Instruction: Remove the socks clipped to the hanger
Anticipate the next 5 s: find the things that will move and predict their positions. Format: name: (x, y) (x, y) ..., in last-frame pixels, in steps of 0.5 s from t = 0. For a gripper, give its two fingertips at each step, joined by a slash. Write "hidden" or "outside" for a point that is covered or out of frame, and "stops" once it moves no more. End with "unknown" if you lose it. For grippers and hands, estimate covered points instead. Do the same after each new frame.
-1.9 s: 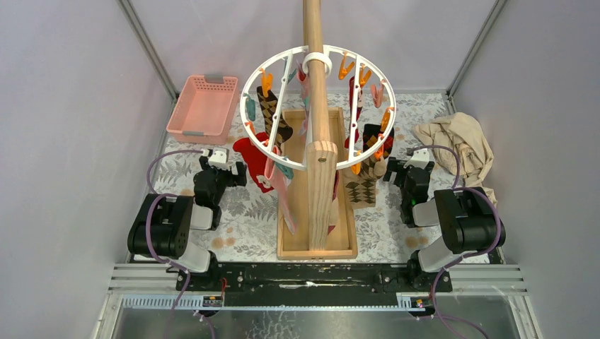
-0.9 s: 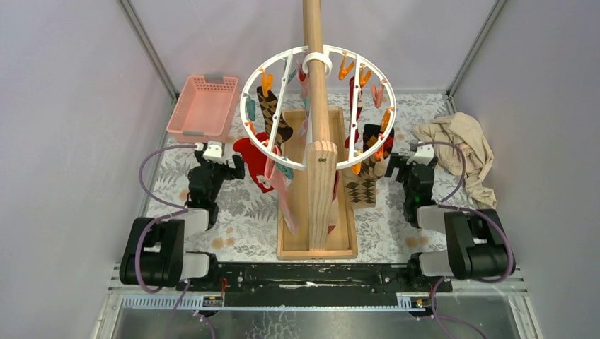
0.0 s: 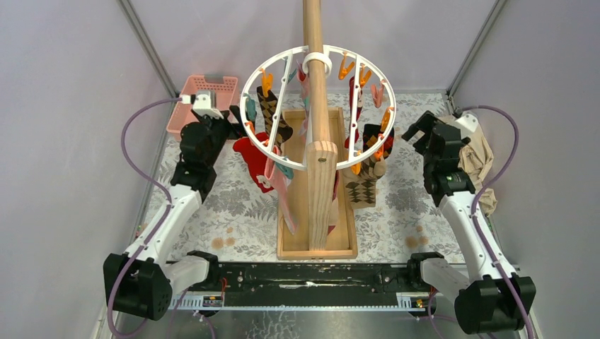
wooden hanger stand: (317, 155) (317, 155) (317, 155) (317, 155) (317, 155) (317, 155) (317, 154) (319, 148) (341, 125) (346, 111) (345, 107)
white round clip hanger: (318, 108) (318, 108) (318, 108) (318, 108) (318, 108) (318, 108) (318, 106) (324, 99) (352, 72) (361, 57) (361, 52)
black, red and orange argyle sock: (377, 143) (377, 143) (377, 143) (375, 143) (370, 143) (361, 144) (358, 142) (359, 137) (380, 124) (383, 121) (367, 137)
red Christmas sock: (256, 162) (256, 162) (256, 162) (256, 162) (256, 162) (259, 163) (260, 164) (263, 161) (283, 114) (304, 79) (315, 64)
red Santa sock: (354, 112) (354, 112) (354, 112) (350, 111) (346, 110) (344, 106) (344, 102) (349, 97) (387, 82) (404, 83) (408, 93)
beige argyle sock: (364, 184) (364, 184) (364, 184) (363, 184) (363, 183) (363, 182) (362, 180) (365, 177) (377, 162) (365, 152) (337, 143)
maroon striped beige sock: (333, 203) (333, 203) (333, 203) (333, 203) (333, 203) (336, 203) (337, 201) (338, 196) (353, 169) (326, 141) (310, 110)
brown argyle sock: (274, 116) (274, 116) (274, 116) (274, 116) (274, 116) (273, 117) (272, 116) (274, 110) (310, 81) (343, 72) (353, 66)
robot's left gripper: (232, 112)/(257, 111) (238, 137)/(257, 126) (258, 159)/(279, 151) (262, 166)/(283, 159) (268, 169)/(289, 162) (270, 171)/(290, 166) (266, 171)/(287, 166) (264, 171)/(286, 166) (259, 173)/(282, 167) (261, 183)/(284, 177) (277, 188)/(292, 184)
robot's right gripper: (413, 126)/(437, 143) (401, 149)/(423, 164) (369, 171)/(388, 180) (351, 162)/(372, 167) (339, 166)/(359, 167) (345, 170)/(350, 170) (346, 170)/(351, 170) (355, 167)/(360, 168) (379, 162)/(383, 164) (381, 158)/(385, 161) (371, 140)/(384, 154)

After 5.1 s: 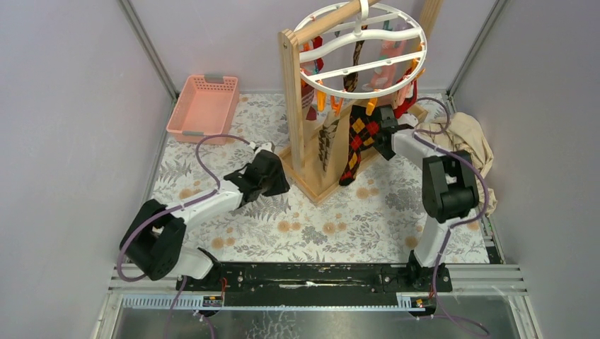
wooden hanger stand: (345, 106) (350, 101) (354, 95) (357, 92) (358, 91) (359, 89) (353, 89) (339, 88) (324, 86) stops
white round clip hanger: (360, 51) (363, 47) (367, 43) (370, 41) (370, 40) (371, 38) (355, 33) (326, 28) (307, 25) stops
black, red and orange argyle sock: (361, 142) (363, 134) (365, 127) (364, 123) (361, 121) (361, 123) (344, 117) (314, 108) (294, 107) (306, 104) (312, 104)
red Christmas sock: (317, 62) (324, 59) (331, 56) (335, 54) (336, 53) (337, 52) (326, 49) (304, 44) (291, 41) stops
red Santa sock: (408, 96) (413, 99) (418, 101) (421, 102) (420, 103) (423, 102) (404, 99) (367, 95) (335, 89) (348, 82) (347, 79)
beige argyle sock: (328, 140) (334, 132) (339, 124) (340, 120) (336, 120) (332, 123) (319, 114) (292, 100) (271, 97) (281, 98) (286, 100)
maroon striped beige sock: (308, 101) (310, 99) (312, 97) (313, 96) (312, 94) (314, 95) (299, 89) (271, 78) (255, 73) (258, 80) (261, 84)
brown argyle sock: (354, 64) (364, 60) (373, 56) (381, 54) (383, 51) (381, 56) (368, 48) (351, 40) (326, 44) (340, 36) (335, 39)
robot's left gripper: (284, 191)/(292, 189) (294, 186)/(300, 185) (290, 166)/(297, 164) (277, 146)/(289, 142) (293, 172)/(305, 167) (304, 168)/(315, 162) (293, 158)/(300, 153) (264, 144)/(270, 139) (251, 139)/(258, 135) stops
robot's right gripper: (373, 139)/(386, 153) (382, 144)/(399, 157) (388, 156)/(405, 168) (386, 159)/(404, 170) (384, 159)/(402, 170) (386, 157)/(403, 168) (385, 158)/(402, 169) (383, 159)/(401, 169) (383, 141)/(400, 151) (384, 118)/(400, 127) (380, 116)/(390, 122)

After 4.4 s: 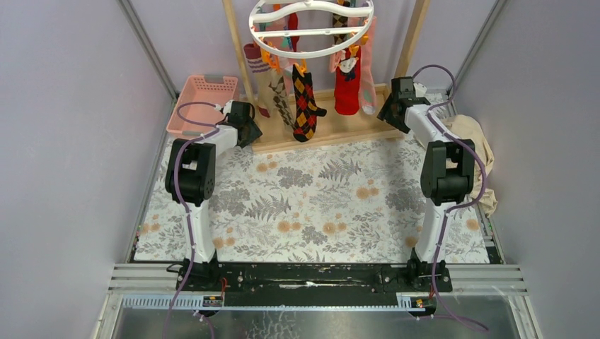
pink plastic basket: (203, 109) (203, 109) (203, 109) (203, 109) (203, 109) (203, 109) (202, 109) (200, 113) (193, 133) (220, 149) (269, 171)
black, red and orange argyle sock: (306, 104) (311, 104) (317, 105) (317, 106) (318, 111) stops
red Christmas sock: (292, 41) (288, 41) (284, 41) (282, 42) (281, 46) stops
beige argyle sock: (280, 97) (286, 100) (291, 103) (289, 105) (290, 110) stops
maroon striped beige sock: (258, 80) (261, 83) (263, 87) (263, 88) (265, 93) stops
brown argyle sock: (340, 36) (335, 39) (330, 42) (324, 43) (325, 47) (324, 51) stops
robot's left gripper: (249, 141)/(258, 134) (249, 141)/(258, 134) (250, 141)/(259, 134) (250, 140)/(259, 133) (248, 149)/(258, 142) (228, 145)/(248, 131) (213, 120)/(230, 108) (219, 127)/(232, 120) (222, 137)/(222, 137) (249, 151)/(250, 151) (294, 209)/(294, 209)
robot's right gripper: (385, 119)/(401, 128) (381, 115)/(391, 122) (377, 119)/(387, 124) (377, 127)/(386, 131) (378, 133)/(388, 138) (377, 136)/(393, 143) (372, 140)/(387, 148) (371, 141)/(385, 149) (369, 141)/(383, 149) (373, 137)/(388, 144) (374, 137)/(389, 144)

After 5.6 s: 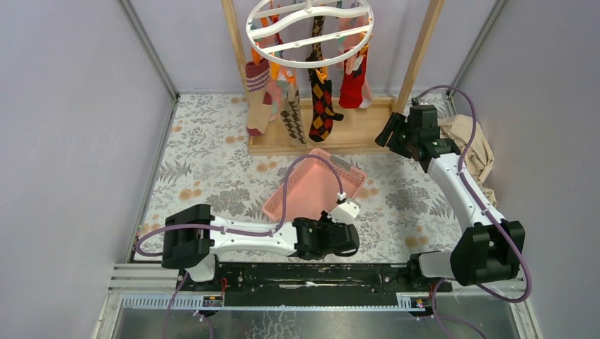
pink plastic basket: (314, 195) (321, 192) (322, 196) (322, 195) (323, 190) (325, 187) (326, 194) (327, 199) stops
maroon striped beige sock: (259, 97) (273, 97) (261, 97) (272, 96) (271, 96) (270, 96) (270, 96) (268, 97) stops
robot's left gripper: (329, 235)/(329, 235) (324, 224)/(339, 240) (304, 203)/(330, 216) (262, 191)/(289, 190) (257, 195)/(284, 193) (253, 195)/(280, 192) (252, 194)/(279, 191) (253, 193)/(280, 189) (263, 189)/(290, 186) (268, 187)/(294, 185) (270, 189)/(296, 187)
robot's right gripper: (377, 140)/(393, 147) (370, 149)/(387, 155) (350, 157)/(367, 158) (343, 170)/(356, 169) (362, 187)/(365, 187) (365, 190)/(369, 191) (362, 203)/(379, 205) (354, 170)/(374, 171) (327, 160)/(345, 160) (311, 139)/(327, 138) (310, 132)/(313, 132)

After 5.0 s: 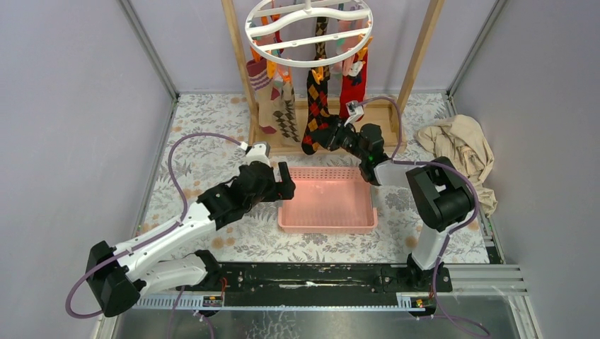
black, red and orange argyle sock: (318, 112) (320, 120) (319, 127) (319, 128) (316, 128) (314, 128) (312, 127) (309, 126) stops
robot's left gripper: (270, 189)/(296, 187) (279, 176)/(306, 177) (284, 169)/(311, 171) (291, 172)/(316, 175) (300, 171)/(323, 175) (313, 170)/(321, 172) (316, 172)/(317, 172) (309, 168)/(310, 169) stops
robot's right gripper: (310, 133)/(312, 133) (313, 143)/(314, 143) (312, 154)/(314, 154) (310, 152)/(311, 152) (309, 148)/(309, 149) (309, 149)/(308, 150) (310, 154)/(313, 156) (323, 145)/(335, 142) (322, 102)/(336, 96) (313, 86)/(328, 79) (301, 77)/(316, 69)

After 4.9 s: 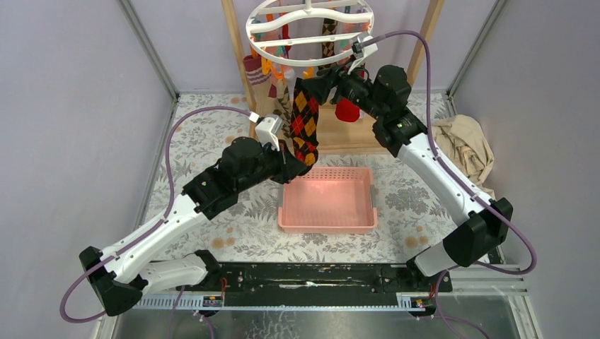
black, red and orange argyle sock: (305, 126) (305, 126) (306, 126) (306, 125) (308, 123) (308, 132) (307, 150) (306, 167) (310, 170) (313, 181) (308, 199)
red Christmas sock: (285, 48) (285, 48) (285, 48) (282, 48) (278, 50) (276, 51) (276, 51) (276, 51) (267, 53) stops
red Santa sock: (350, 87) (349, 88) (348, 88) (352, 85) (351, 84) (352, 83) (352, 81) (352, 80) (357, 77) (352, 76) (359, 75)
beige argyle sock: (283, 110) (283, 110) (282, 110) (288, 111) (289, 111) (290, 112) (291, 113) (291, 114) (307, 114) (301, 116) (308, 114)
maroon striped beige sock: (259, 92) (258, 91) (258, 91) (263, 95) (263, 95) (263, 96) (263, 96) (263, 96) (267, 97) (270, 99) (272, 100)
brown argyle sock: (328, 51) (328, 51) (328, 51) (326, 51) (322, 50) (320, 50) (320, 50) (320, 50) (316, 49) (311, 50) (316, 50)
robot's left gripper: (307, 167)/(308, 167) (307, 166)/(307, 167) (307, 167)/(307, 167) (306, 166)/(307, 166) (306, 166)/(307, 166) (307, 167)/(308, 167) (308, 167)/(309, 168) (308, 168)/(309, 168) (312, 173)/(313, 173) (320, 180)/(321, 180) (303, 200)/(312, 201)
robot's right gripper: (303, 80)/(318, 72) (297, 75)/(312, 68) (297, 74)/(310, 68) (302, 71)/(308, 68) (302, 70)/(316, 66) (310, 68)/(327, 64) (312, 68)/(324, 65) (316, 66)/(321, 65) (319, 87)/(340, 82) (333, 117)/(355, 114) (334, 135)/(356, 131)

